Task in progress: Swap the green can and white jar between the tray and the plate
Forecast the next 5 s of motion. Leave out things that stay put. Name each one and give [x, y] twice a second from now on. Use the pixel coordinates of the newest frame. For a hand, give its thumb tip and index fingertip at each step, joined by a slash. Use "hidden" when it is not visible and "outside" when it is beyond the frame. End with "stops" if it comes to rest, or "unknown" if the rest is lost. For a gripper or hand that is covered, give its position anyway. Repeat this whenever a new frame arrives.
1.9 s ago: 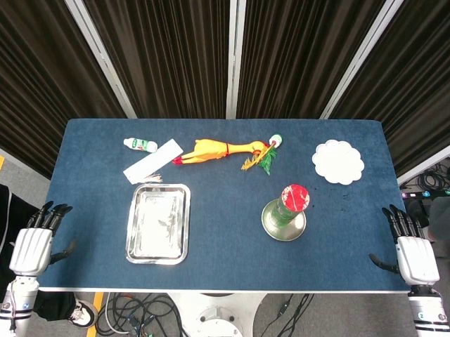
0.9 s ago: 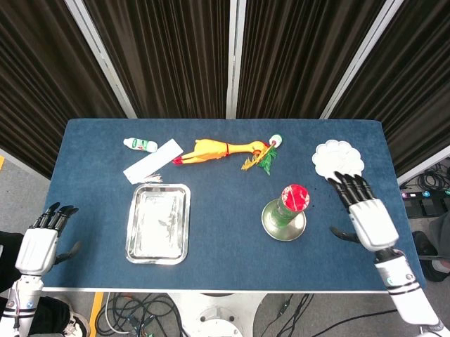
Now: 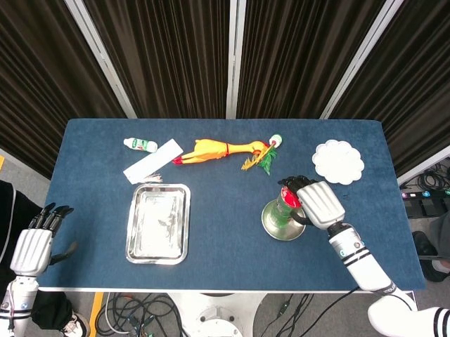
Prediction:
green can with red lid: [288, 206] [278, 197] [241, 192] [217, 189] stops
left robot hand: [77, 242]/[74, 209] [77, 243]/[75, 209] [75, 243]/[73, 210] [71, 245]/[68, 211] [75, 243]/[73, 210] [118, 237]/[121, 203] [153, 227]/[164, 197] [157, 227]/[169, 199] [161, 227]/[172, 200] [164, 225]/[174, 202] [170, 226]/[179, 207]
right robot hand: [291, 213]/[278, 183] [283, 204]/[271, 176] [245, 199]/[230, 172] [218, 195]/[202, 169] [228, 199]/[204, 159] [288, 202]/[280, 151] [350, 222]/[362, 171] [355, 221]/[370, 171] [355, 220]/[370, 171] [358, 222]/[374, 171] [360, 221]/[377, 170]

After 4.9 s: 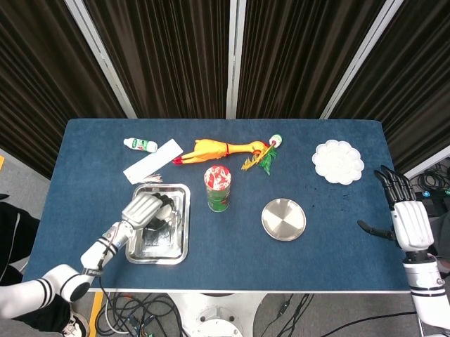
green can with red lid: [218, 188] [218, 188] [218, 188] [218, 188] [218, 188] [218, 188] [218, 188] [218, 188] [218, 188] [215, 185] [189, 185]
small white jar: [163, 212] [189, 226] [213, 237] [227, 240] [231, 243] stops
left robot hand: [166, 223]/[174, 204] [188, 236]/[201, 219] [208, 247]/[225, 232] [219, 250]/[240, 234] [217, 247]/[240, 224] [158, 218]/[168, 193] [175, 196]/[188, 155] [199, 196]/[220, 154] [212, 196]/[235, 163] [209, 189]/[228, 165] [183, 190]/[199, 164]
right robot hand: [358, 221]/[374, 171] [366, 219]/[387, 169] [375, 218]/[400, 168] [384, 217]/[411, 168] [384, 215]/[412, 167] [387, 213]/[419, 164] [383, 213]/[414, 164] [382, 214]/[412, 166] [382, 215]/[411, 166] [381, 215]/[409, 166] [378, 214]/[405, 166]

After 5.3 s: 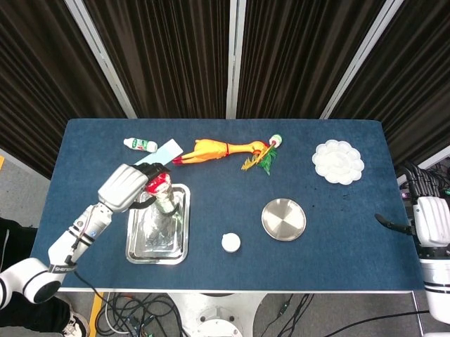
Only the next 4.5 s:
green can with red lid: [161, 192] [155, 199] stops
small white jar: [231, 243] [231, 243] [231, 243] [231, 243] [231, 243] [231, 243] [231, 242] [234, 239] [275, 216] [285, 219]
left robot hand: [155, 198]/[169, 171] [150, 204]/[164, 177] [127, 205]/[136, 167] [88, 212]/[87, 172] [64, 240]/[56, 202] [59, 245]/[51, 208] [59, 246]/[49, 209] [60, 246]/[51, 209] [63, 246]/[54, 209] [63, 246]/[55, 209]
right robot hand: [375, 214]/[401, 166] [373, 216]/[399, 167] [359, 219]/[377, 171] [326, 232]/[325, 183] [267, 259]/[241, 220] [243, 263]/[216, 231] [236, 254]/[214, 232] [238, 249]/[222, 231] [275, 228]/[264, 209] [288, 232]/[272, 198]

